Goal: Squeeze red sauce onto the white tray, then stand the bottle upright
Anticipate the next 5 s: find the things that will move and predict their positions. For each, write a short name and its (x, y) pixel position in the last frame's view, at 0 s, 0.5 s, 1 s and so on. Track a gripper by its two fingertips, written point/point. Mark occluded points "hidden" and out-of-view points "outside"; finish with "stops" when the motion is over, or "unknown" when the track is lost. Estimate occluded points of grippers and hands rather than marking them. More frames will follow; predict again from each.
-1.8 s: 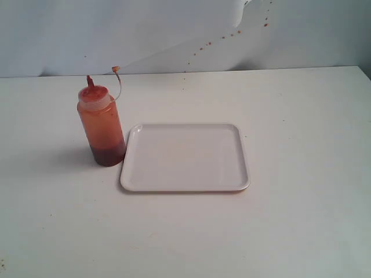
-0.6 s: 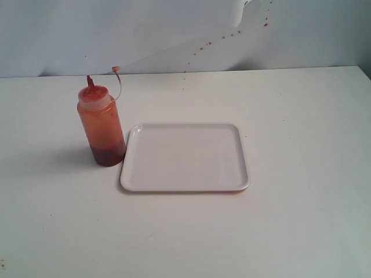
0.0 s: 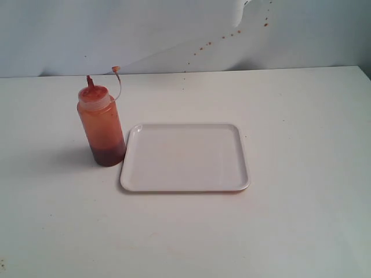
red sauce squeeze bottle: (101, 126) (101, 126) (101, 126) (101, 126) (101, 126) (101, 126) (106, 126) (113, 126) stops
white rectangular tray: (185, 158) (185, 158) (185, 158) (185, 158) (185, 158) (185, 158) (189, 158) (196, 158) stops
robot's left gripper: outside outside (38, 115)/(38, 115) (63, 124)/(63, 124) (83, 124)/(83, 124) (80, 134)/(81, 135) (58, 121)/(98, 133) (56, 137)/(96, 152) (77, 138)/(111, 164) (93, 145)/(123, 173) (96, 142)/(125, 169)

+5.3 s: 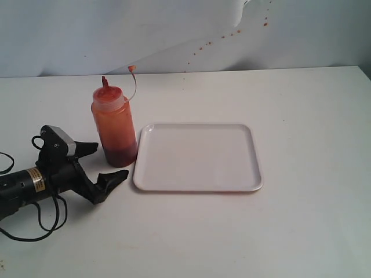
red sauce squeeze bottle: (115, 126) (115, 126) (115, 126) (114, 126) (114, 126) (109, 118) (103, 108) (109, 98) (134, 85) (149, 57) (153, 60)
robot's left gripper: (100, 147)/(128, 173) (102, 142)/(130, 170) (107, 130)/(134, 158) (109, 125)/(136, 148) (114, 134)/(139, 156) (118, 137)/(135, 153) (107, 123)/(126, 141) (107, 118)/(124, 142) (114, 69)/(132, 101) (126, 12)/(126, 46) (144, 9)/(131, 33)
robot's right gripper: outside outside outside outside outside outside outside outside outside (315, 30)/(315, 30) (205, 39)/(227, 37)

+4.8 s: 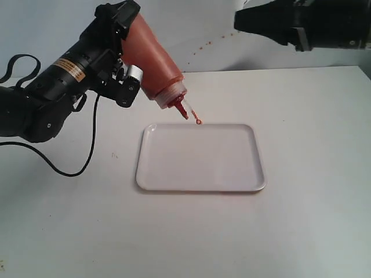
red sauce squeeze bottle: (151, 60) (157, 61) (156, 69) (165, 63) (170, 59) (170, 59) (171, 60) (171, 59) (171, 58) (172, 57) (152, 52)
robot's left gripper: (136, 5)/(128, 33) (151, 0)/(138, 22) (159, 7)/(144, 25) (163, 2)/(149, 21) (163, 3)/(149, 21) (164, 2)/(150, 20) (164, 2)/(150, 20) (164, 2)/(150, 20) (164, 2)/(150, 20) (164, 2)/(150, 20) (145, 14)/(134, 36)
robot's right gripper: (233, 19)/(248, 22) (175, 52)/(200, 43) (149, 76)/(173, 60) (152, 73)/(173, 60) (153, 72)/(173, 60) (149, 73)/(178, 56) (147, 75)/(177, 56) (148, 76)/(177, 56) (154, 73)/(173, 58) (154, 74)/(172, 58) (148, 78)/(176, 55)

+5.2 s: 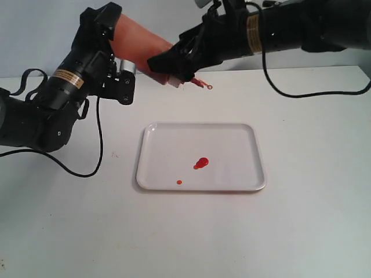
red sauce squeeze bottle: (144, 49) (133, 78) (107, 80) (67, 81) (65, 107) (82, 125) (101, 131) (115, 137) (111, 141) (106, 147) (105, 147)
robot's left gripper: (118, 8)/(118, 38) (101, 56)/(119, 87) (83, 87)/(114, 108) (72, 102)/(99, 115) (78, 127)/(96, 145) (91, 143)/(105, 160) (116, 150)/(125, 170) (123, 154)/(130, 177) (123, 153)/(130, 176) (118, 160)/(126, 184) (118, 161)/(126, 185)
robot's right gripper: (150, 63)/(179, 39) (205, 4)/outside (230, 13)/outside (209, 78)/(226, 63) (204, 114)/(213, 102) (188, 108)/(199, 95) (144, 149)/(158, 117) (131, 131)/(144, 111) (119, 129)/(121, 126) (124, 127)/(126, 124) (124, 127)/(126, 124)

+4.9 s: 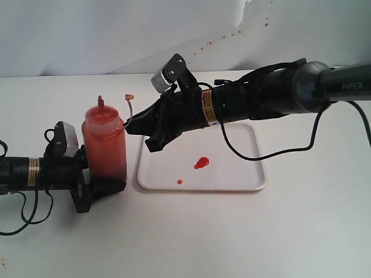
robot's left gripper: (118, 160)/(126, 184) (118, 158)/(129, 179) (118, 161)/(128, 184) (112, 156)/(126, 188) (93, 160)/(106, 195) (32, 147)/(62, 179) (16, 124)/(51, 149) outside/(23, 102) (26, 87)/(26, 87) (73, 67)/(73, 67) (86, 51)/(86, 51)
robot's right gripper: (124, 127)/(126, 124) (124, 127)/(126, 124) (124, 127)/(126, 124) (124, 127)/(126, 124) (124, 127)/(126, 124) (125, 127)/(127, 124) (143, 117)/(144, 115) (204, 90)/(204, 90) (243, 62)/(243, 62) (281, 34)/(281, 34) (290, 27)/(290, 27)

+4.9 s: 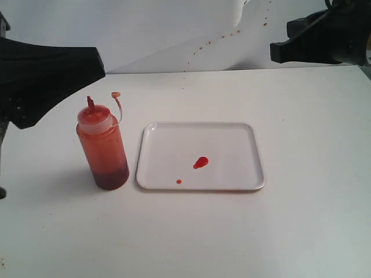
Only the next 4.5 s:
robot's left gripper: (97, 58)/(97, 58) outside outside outside outside outside outside outside stops
robot's right gripper: (290, 27)/(290, 27) (290, 27)/(290, 27) (290, 27)/(290, 27) (290, 27)/(290, 27) (290, 27)/(290, 27) (290, 27)/(290, 27) (290, 27)/(290, 27) (290, 27)/(290, 27) (294, 23)/(294, 23) outside

